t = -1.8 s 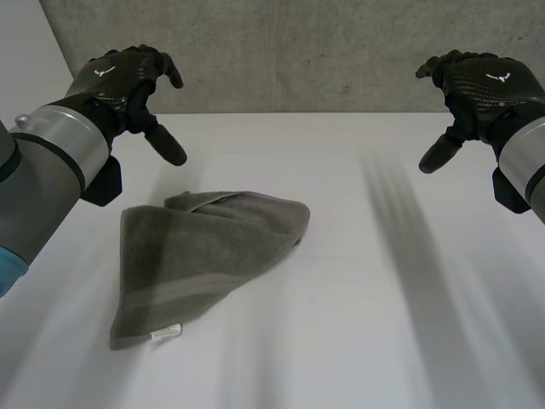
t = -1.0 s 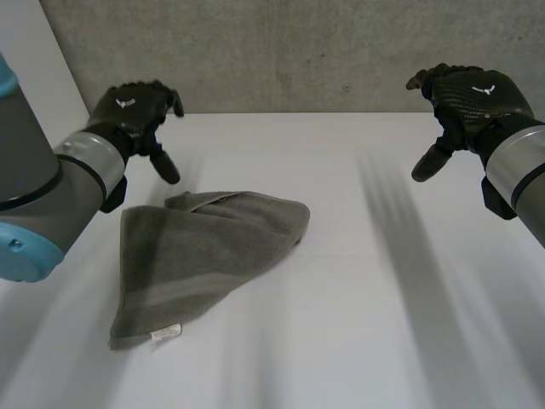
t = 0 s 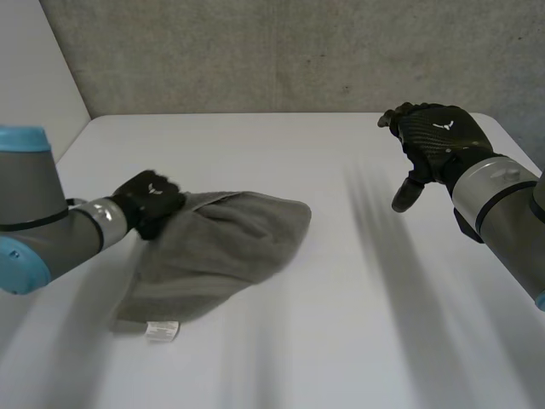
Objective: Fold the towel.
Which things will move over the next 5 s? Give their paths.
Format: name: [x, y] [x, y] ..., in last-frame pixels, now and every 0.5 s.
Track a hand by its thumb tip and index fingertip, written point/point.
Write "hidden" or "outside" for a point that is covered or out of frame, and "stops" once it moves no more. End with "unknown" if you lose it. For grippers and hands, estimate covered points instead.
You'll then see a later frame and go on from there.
gray towel: [211, 256] [240, 262] [269, 268] [298, 274] [303, 274] [328, 272] [339, 273] [305, 254] [271, 236] [244, 220] [240, 219]
left hand: [158, 233]/[181, 204] [180, 260]/[201, 220] [203, 287]/[221, 236] [226, 314]/[241, 252] [238, 324]/[251, 265] [267, 314]/[278, 252] [300, 308]/[306, 285] [261, 277]/[275, 248] [223, 246]/[244, 211] [194, 228]/[220, 186] [205, 262]/[224, 215]
right hand: [398, 207]/[381, 124] [370, 246]/[353, 161] [341, 285]/[324, 199] [313, 325]/[296, 237] [313, 320]/[297, 280] [371, 291]/[355, 253] [386, 291]/[371, 253] [377, 265]/[355, 224] [368, 239]/[340, 194] [358, 223]/[325, 175] [340, 242]/[314, 197]

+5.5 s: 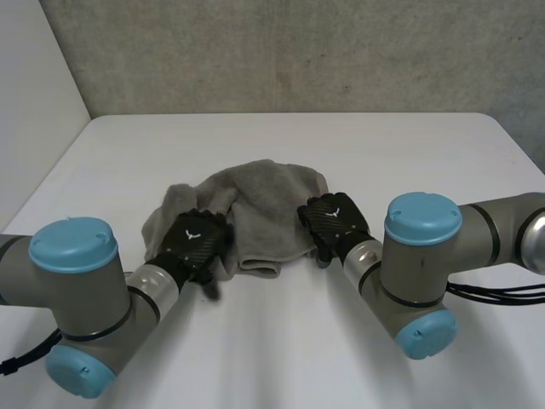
gray towel: [237, 218] [238, 217] [253, 174] [257, 97] [250, 140] [250, 211] [254, 233] [254, 233] [254, 233] [254, 232] [259, 204]
left hand: [215, 297]/[228, 243] [196, 257]/[208, 224] [125, 164]/[141, 137] [118, 59]/[137, 38] [160, 101]/[175, 86] [173, 175]/[184, 149] [173, 211]/[182, 170] [194, 272]/[208, 236] [203, 293]/[218, 261] [199, 285]/[211, 257] [160, 195]/[167, 170]
right hand: [323, 262]/[303, 220] [325, 243]/[308, 209] [398, 141]/[377, 112] [393, 37]/[373, 26] [370, 93]/[347, 76] [370, 177]/[346, 150] [367, 210]/[346, 183] [367, 221]/[345, 192] [367, 227]/[345, 197] [368, 229]/[346, 199] [385, 173]/[363, 140]

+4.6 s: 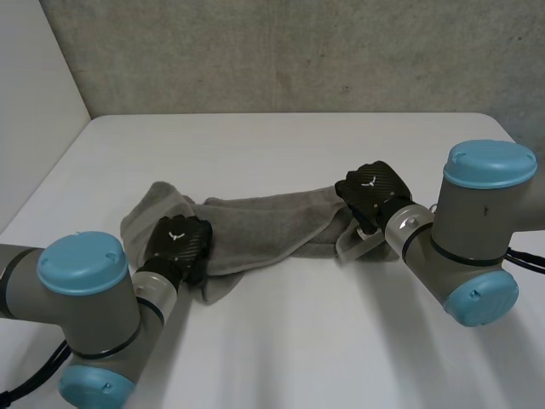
gray towel: [254, 231] [260, 198] [260, 163] [161, 117] [161, 180] [166, 192] [169, 186] [330, 235] [314, 254] [275, 260] [269, 259]
left hand: [196, 282]/[205, 254] [151, 173]/[158, 149] [131, 110]/[137, 87] [114, 30]/[127, 26] [154, 158]/[166, 135] [146, 193]/[159, 166] [228, 186]/[244, 158] [294, 159]/[312, 127] [235, 199]/[250, 170] [179, 231]/[190, 204] [169, 226]/[180, 199]
right hand: [368, 229]/[346, 199] [389, 158]/[367, 125] [405, 80]/[376, 42] [375, 41]/[343, 28] [357, 211]/[320, 148] [350, 251]/[317, 185] [380, 209]/[353, 139] [459, 159]/[441, 83] [422, 220]/[395, 153] [382, 285]/[355, 237] [382, 280]/[359, 251]

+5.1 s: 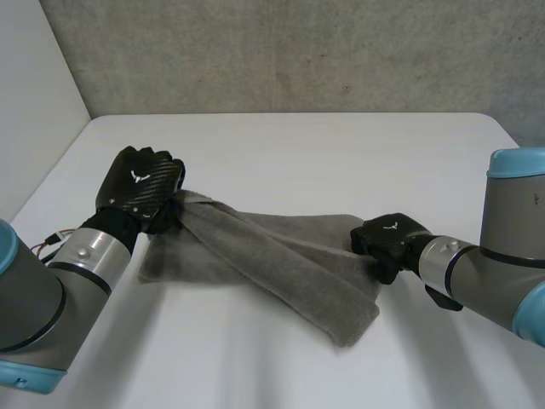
gray towel: [267, 258] [260, 51] [260, 166] [260, 201] [264, 199] [268, 203] [271, 205] [277, 181] [287, 212] [281, 217] [279, 209]
left hand: [167, 226]/[178, 199] [118, 0]/[133, 0] [152, 186]/[165, 162] [156, 247]/[171, 198] [139, 254]/[154, 222] [125, 241]/[137, 213] [120, 239]/[132, 210] [112, 217]/[124, 187] [108, 229]/[124, 197] [129, 206]/[144, 179] [147, 190]/[160, 169]
right hand: [382, 278]/[359, 251] [417, 0]/[393, 0] [392, 190]/[366, 163] [399, 254]/[371, 221] [417, 245]/[398, 214] [418, 246]/[395, 215] [422, 273]/[403, 237] [469, 199]/[452, 172] [491, 194]/[467, 167] [447, 185]/[426, 159] [417, 176]/[403, 151]

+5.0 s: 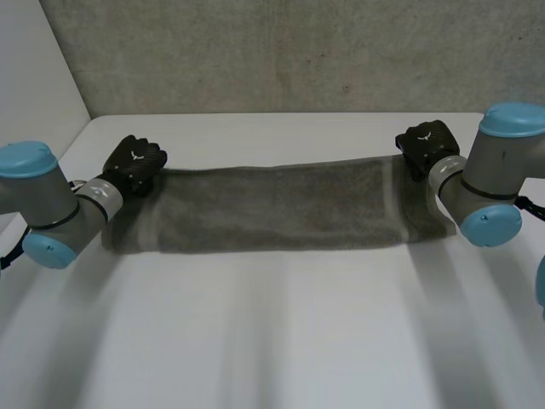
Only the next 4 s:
gray towel: [279, 209] [279, 214] [279, 214] [279, 214] [295, 216] [366, 228] [306, 229] [294, 232] [283, 234]
left hand: [147, 190]/[160, 169] [143, 186]/[163, 138] [131, 210]/[145, 155] [138, 213]/[141, 156] [139, 214]/[142, 156] [141, 216]/[145, 158] [143, 217]/[147, 160] [150, 217]/[155, 160] [164, 214]/[171, 154]
right hand: [417, 176]/[403, 151] [427, 182]/[412, 130] [438, 246]/[412, 185] [436, 245]/[419, 200] [469, 222]/[454, 194] [516, 173]/[497, 141] [296, 206]/[271, 170] [315, 207]/[290, 166] [311, 217]/[287, 180]

